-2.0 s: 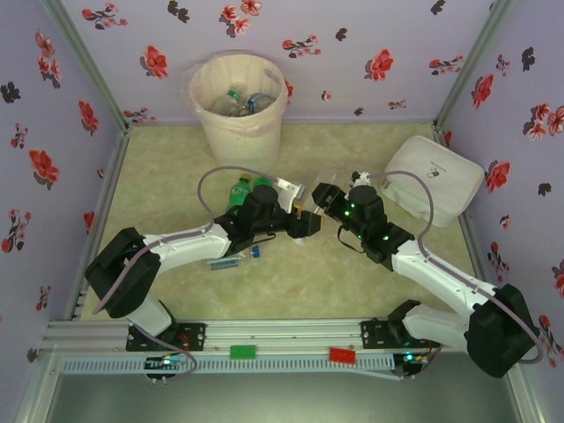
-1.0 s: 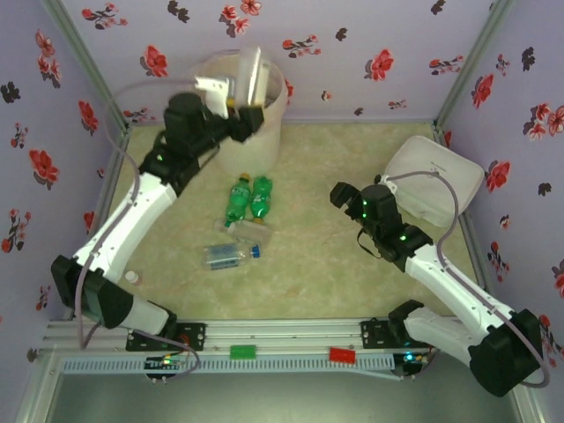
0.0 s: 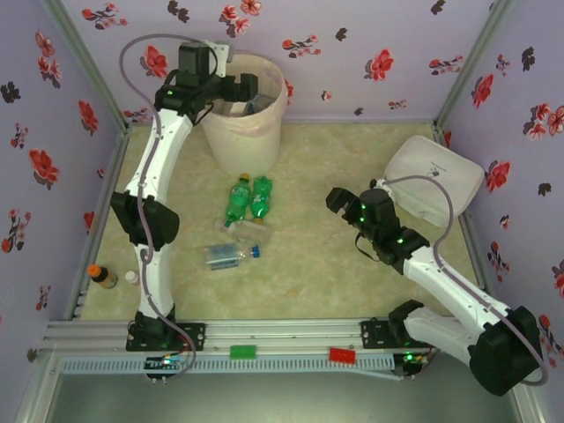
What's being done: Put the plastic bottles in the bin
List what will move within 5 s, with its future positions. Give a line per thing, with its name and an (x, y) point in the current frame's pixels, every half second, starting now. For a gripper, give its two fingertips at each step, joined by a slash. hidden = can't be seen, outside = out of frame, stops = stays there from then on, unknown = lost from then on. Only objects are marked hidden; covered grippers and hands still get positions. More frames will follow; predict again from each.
clear bottle with blue cap: (230, 256) (230, 256) (230, 256) (232, 258) (238, 267) (237, 265) (231, 237) (222, 154) (231, 58) (236, 74) (241, 88)
robot's left gripper: (222, 80)/(252, 82) (203, 132)/(233, 129) (201, 213)/(227, 206) (215, 241)/(240, 235) (226, 267)/(254, 268) (229, 275)/(250, 279) (227, 256)/(242, 257) (221, 159)/(236, 157) (226, 68)/(242, 68) (226, 80)/(255, 79) (206, 107)/(237, 106)
robot's right gripper: (335, 194)/(360, 208) (320, 189)/(344, 203) (319, 192)/(342, 206) (312, 195)/(336, 209) (311, 195)/(335, 208) (311, 195)/(335, 208) (312, 194)/(336, 207) (311, 194)/(335, 207) (316, 199)/(339, 213) (319, 197)/(341, 210) (275, 213)/(299, 213)

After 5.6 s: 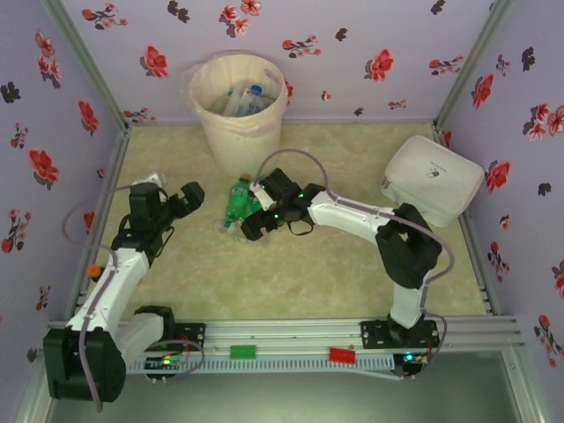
clear bottle with white cap: (244, 231) (244, 231) (247, 222) (254, 200) (260, 188) (256, 184) (248, 150) (240, 86) (236, 76) (229, 99) (222, 104)
robot's left gripper: (173, 201)/(197, 187) (180, 214)/(200, 196) (187, 218)/(204, 199) (212, 211)/(226, 193) (250, 196)/(266, 184) (257, 192)/(266, 186) (234, 147)/(247, 144) (227, 60)/(244, 58) (233, 77)/(249, 75) (222, 71)/(251, 67) (203, 120)/(233, 119)
robot's right gripper: (248, 231)/(271, 216) (243, 246)/(261, 229) (249, 248)/(259, 237) (254, 224)/(266, 216) (256, 213)/(267, 207) (256, 212)/(268, 206) (270, 209)/(293, 199) (298, 203)/(328, 200) (311, 206)/(341, 204) (313, 206)/(344, 205) (300, 207)/(330, 205)

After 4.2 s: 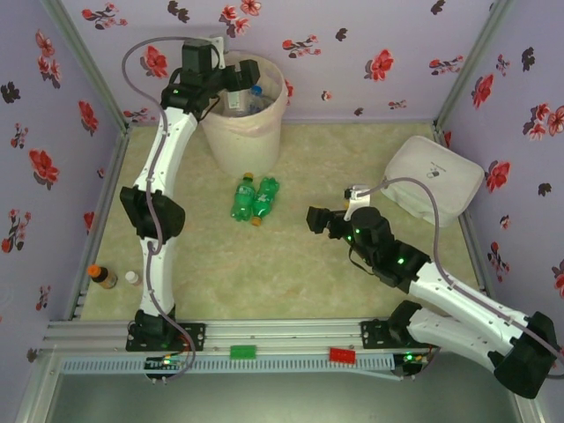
clear bottle with white cap: (235, 93) (224, 104) (220, 105) (220, 105) (220, 105) (220, 105) (220, 105) (220, 105) (220, 105) hidden (219, 107)
green bottle with yellow cap: (243, 197) (243, 197) (243, 197) (243, 197) (240, 198) (236, 198) (225, 198) (216, 121) (235, 70) (233, 90) (226, 93)
robot's left gripper: (225, 73)/(253, 68) (209, 77)/(241, 74) (209, 175)/(236, 172) (219, 199)/(244, 194) (230, 199)/(251, 195) (228, 204)/(247, 202) (218, 209)/(234, 207) (205, 134)/(222, 133) (226, 72)/(243, 72) (218, 84)/(250, 84) (201, 145)/(233, 143)
robot's right gripper: (314, 206)/(344, 204) (306, 207)/(337, 205) (296, 203)/(326, 203) (305, 200)/(335, 203) (313, 200)/(343, 205) (313, 201)/(343, 206) (303, 206)/(332, 209) (291, 206)/(320, 208) (286, 208)/(314, 209) (286, 210)/(313, 211) (278, 209)/(306, 209)

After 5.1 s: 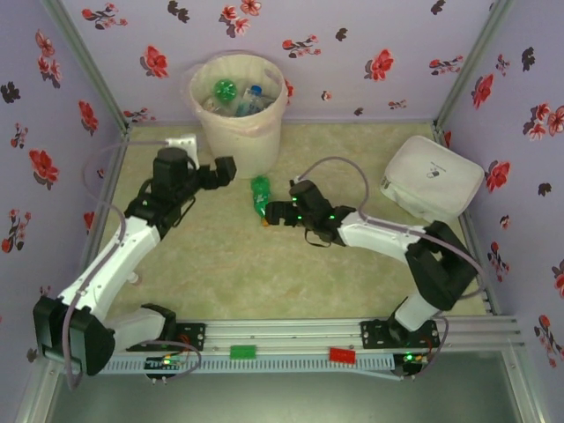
green bottle with orange cap: (263, 200) (263, 200) (263, 200) (269, 197) (273, 193) (278, 190) (273, 148) (264, 103) (258, 76) (268, 93) (263, 96)
robot's left gripper: (198, 163)/(229, 159) (197, 229)/(220, 215) (198, 223)/(219, 209) (216, 199)/(231, 184) (252, 185)/(271, 174) (270, 178)/(278, 173) (270, 132)/(279, 129) (256, 59)/(268, 56) (243, 54)/(255, 50) (225, 59)/(256, 55) (175, 120)/(210, 119)
robot's right gripper: (271, 210)/(299, 210) (252, 210)/(279, 206) (256, 207)/(269, 204) (264, 208)/(277, 204) (264, 206)/(276, 200) (266, 206)/(279, 200) (284, 202)/(313, 192) (330, 198)/(362, 199) (332, 201)/(365, 202) (340, 196)/(374, 198) (382, 183)/(415, 191)

